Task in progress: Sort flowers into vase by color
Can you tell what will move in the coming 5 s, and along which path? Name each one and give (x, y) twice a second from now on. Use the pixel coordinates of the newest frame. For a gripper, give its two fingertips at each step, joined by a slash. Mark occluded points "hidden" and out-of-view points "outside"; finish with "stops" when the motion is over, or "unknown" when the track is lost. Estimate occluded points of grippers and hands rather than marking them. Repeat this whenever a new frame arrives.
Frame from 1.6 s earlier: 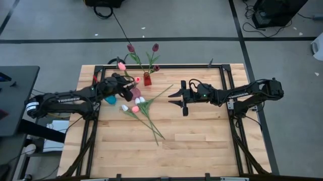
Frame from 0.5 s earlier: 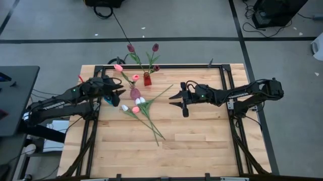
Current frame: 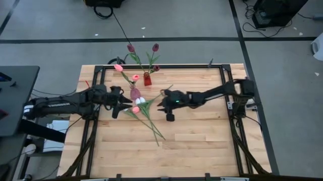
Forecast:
pink tulip: (134, 82) (134, 82) (134, 81) (136, 75) stops
pink tulip: (150, 100) (150, 100) (150, 100) (151, 99) (148, 95) (143, 98) (138, 100) (139, 100) (136, 97) (118, 85) (110, 80)
robot's left gripper: (132, 102)/(132, 106) (133, 105)/(133, 109) (134, 103)/(133, 108) (134, 104)/(133, 108) (138, 107)/(137, 112) (145, 101)/(145, 106) (150, 99)/(150, 104) (149, 97)/(150, 101) (149, 99)/(150, 100) (129, 88)/(130, 88) (121, 81)/(121, 81)
robot's right gripper: (157, 110)/(157, 106) (153, 102)/(153, 96) (154, 102)/(153, 97) (159, 99)/(159, 99) (157, 98)/(157, 97) (144, 100)/(144, 99) (143, 101)/(143, 100) (143, 101)/(143, 101) (144, 103)/(144, 101) (156, 106)/(155, 101) (159, 107)/(158, 103)

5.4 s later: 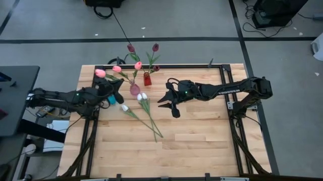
pink tulip: (124, 76) (124, 76) (125, 75) (127, 74) (128, 71) (128, 67) (129, 67) (131, 66) stops
pink tulip: (136, 73) (136, 74) (136, 71) (137, 67) (138, 64) (138, 62) (140, 63) (138, 60) (140, 61) (139, 61) (137, 63)
pink tulip: (114, 78) (117, 77) (119, 75) (122, 74) (126, 74) (132, 75) (133, 73) (131, 68) (129, 60) (134, 60) (133, 63)
pink glass vase: (135, 89) (135, 89) (135, 88) (136, 85) (137, 83) stops
robot's left gripper: (123, 79)/(124, 79) (126, 79)/(126, 79) (125, 79)/(126, 79) (129, 78)/(129, 78) (131, 74)/(131, 74) (137, 77)/(137, 78) (137, 78)/(137, 78) (135, 72)/(135, 73) (133, 69)/(134, 70) (136, 70)/(136, 70) (133, 72)/(135, 74)

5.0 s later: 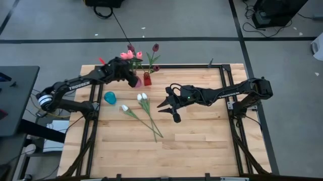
robot's left gripper: (133, 72)/(135, 74) (128, 72)/(132, 76) (129, 81)/(132, 86) (139, 91)/(141, 97) (140, 90)/(142, 96) (140, 90)/(142, 96) (141, 94)/(142, 100) stops
robot's right gripper: (158, 112)/(157, 108) (158, 109)/(157, 105) (159, 110)/(158, 106) (151, 115)/(152, 110) (148, 116)/(150, 109) (147, 112)/(149, 108) (148, 112)/(150, 109) (148, 115)/(150, 112) (152, 111)/(154, 108) (149, 113)/(151, 109) (150, 112)/(152, 109)

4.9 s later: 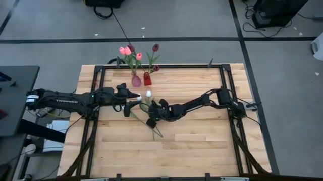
white tulip: (151, 113) (153, 111) (154, 108) (149, 103) (137, 109) (137, 111) (138, 110) stops
robot's left gripper: (140, 96)/(141, 102) (140, 97)/(141, 103) (140, 98)/(141, 104) (142, 108)/(141, 114) (144, 109)/(142, 116) (143, 110)/(142, 116) (143, 109)/(142, 115) (143, 110)/(143, 113) stops
robot's right gripper: (149, 113)/(151, 110) (153, 113)/(153, 112) (155, 110)/(155, 110) (151, 105)/(151, 105) (139, 112)/(139, 112) (140, 112)/(140, 112) (140, 110)/(141, 110) (139, 111)/(139, 110) (139, 111)/(139, 110) (139, 111)/(139, 110) (141, 113)/(143, 109)

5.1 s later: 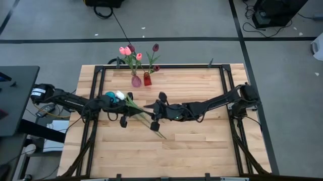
white tulip: (138, 108) (130, 99) (110, 89) (97, 82) (99, 85) (103, 87) (109, 87) (111, 87) stops
robot's left gripper: (143, 111)/(143, 111) (136, 103)/(136, 103) (114, 93)/(114, 93) (100, 87)/(100, 87) (99, 87)/(99, 87) (101, 90)/(103, 93) (102, 97)/(103, 101) (114, 108)/(114, 113) (119, 115)/(118, 120) (118, 116)/(118, 121) (120, 114)/(120, 119)
robot's right gripper: (142, 111)/(144, 107) (152, 109)/(154, 105) (154, 108)/(155, 105) (153, 106)/(155, 103) (153, 108)/(154, 104) (153, 109)/(154, 105) (154, 109)/(155, 106) (154, 112)/(156, 109) (146, 118)/(147, 115) (145, 119)/(147, 117) (149, 116)/(149, 115)

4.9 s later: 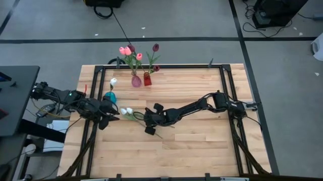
white tulip: (147, 118) (141, 111) (136, 107) (132, 107) (128, 108) (125, 107) (115, 100) (100, 89) (96, 86) (100, 88) (103, 91)
robot's left gripper: (120, 114)/(119, 119) (126, 113)/(126, 118) (132, 116)/(131, 122) (134, 110)/(133, 116) (138, 111)/(137, 118) (138, 109)/(138, 110) (125, 104)/(125, 104) (108, 95)/(108, 96) (104, 89)/(104, 89) (105, 91)/(106, 91) (105, 92)/(107, 94)
robot's right gripper: (147, 118)/(148, 117) (140, 107)/(140, 107) (140, 101)/(140, 101) (131, 107)/(131, 107) (128, 108)/(128, 107) (128, 108)/(129, 108) (135, 108)/(137, 103) (140, 115)/(142, 111) stops

